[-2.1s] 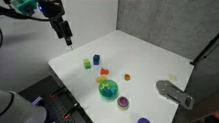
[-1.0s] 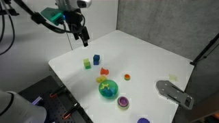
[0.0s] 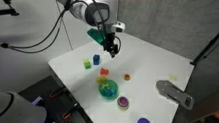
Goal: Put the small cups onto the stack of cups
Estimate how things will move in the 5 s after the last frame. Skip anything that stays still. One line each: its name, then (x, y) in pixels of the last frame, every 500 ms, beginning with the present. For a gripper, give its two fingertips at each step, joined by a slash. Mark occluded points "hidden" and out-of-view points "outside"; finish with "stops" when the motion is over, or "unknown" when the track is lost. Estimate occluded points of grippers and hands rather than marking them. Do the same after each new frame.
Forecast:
small orange and green nested cups: (127, 77) (127, 77) (127, 77) (127, 77) (127, 77) (127, 77) (128, 76) (129, 74) (130, 75) (129, 79) (128, 85)
gripper: (113, 58)/(105, 51) (121, 63)/(114, 57) (126, 67)/(120, 61) (127, 72)/(121, 67) (130, 76)/(124, 71) (131, 79)/(125, 73) (130, 79)/(126, 75) (132, 75)/(128, 72) (133, 76)/(129, 72) (131, 85)/(126, 81) (128, 93)/(124, 88)

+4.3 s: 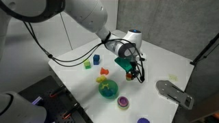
small orange and green nested cups: (129, 77) (128, 82) (127, 87) (127, 93) (127, 97) (124, 99) (124, 101) stops
gripper: (132, 79)/(127, 75) (129, 92)/(124, 87) (128, 93)/(124, 88) (130, 95)/(125, 90) (130, 100)/(125, 94) (128, 101)/(124, 95) (127, 103)/(122, 97) (126, 103)/(122, 96) (126, 102)/(122, 96) (127, 103)/(122, 95) (128, 104)/(122, 93)

